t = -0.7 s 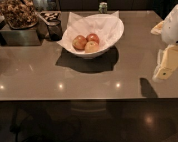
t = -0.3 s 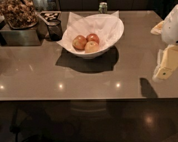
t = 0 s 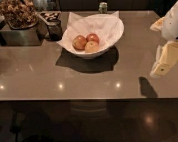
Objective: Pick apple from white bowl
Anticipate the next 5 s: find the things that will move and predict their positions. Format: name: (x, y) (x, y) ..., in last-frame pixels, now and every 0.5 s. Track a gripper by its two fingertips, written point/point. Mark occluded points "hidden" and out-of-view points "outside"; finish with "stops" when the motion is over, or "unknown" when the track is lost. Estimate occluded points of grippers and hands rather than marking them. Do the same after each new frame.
robot gripper: (154, 76)/(151, 29) (148, 57)/(155, 16) (143, 40)/(155, 7) (136, 37)/(149, 5) (123, 35)/(133, 9) (112, 35)/(119, 15) (111, 34)/(117, 19) (104, 35)/(109, 19) (97, 37)/(102, 20) (92, 40)/(97, 22) (91, 43)/(97, 26)

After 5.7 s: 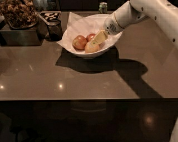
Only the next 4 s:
yellowish apple: (92, 48) (92, 48) (92, 48) (92, 48) (92, 48) (91, 49) (89, 50) (91, 49) (98, 39)
red-green apple: (80, 42) (80, 42) (80, 42) (79, 43) (79, 43) (78, 44) (77, 45) (78, 46) (80, 48)
red apple: (93, 40) (93, 40) (93, 40) (92, 40) (92, 40) (90, 40) (89, 40) (89, 41) (90, 42)
white paper-lined bowl: (93, 36) (93, 36) (93, 36) (92, 36) (92, 36) (91, 36) (89, 37) stops
robot gripper: (90, 46)/(97, 31) (86, 48)/(93, 35) (84, 51)/(91, 39) (83, 54)/(90, 41) (83, 54)/(90, 43) (83, 55)/(89, 44) (83, 55)/(88, 45) (85, 54)/(90, 44) (93, 44)/(96, 34)

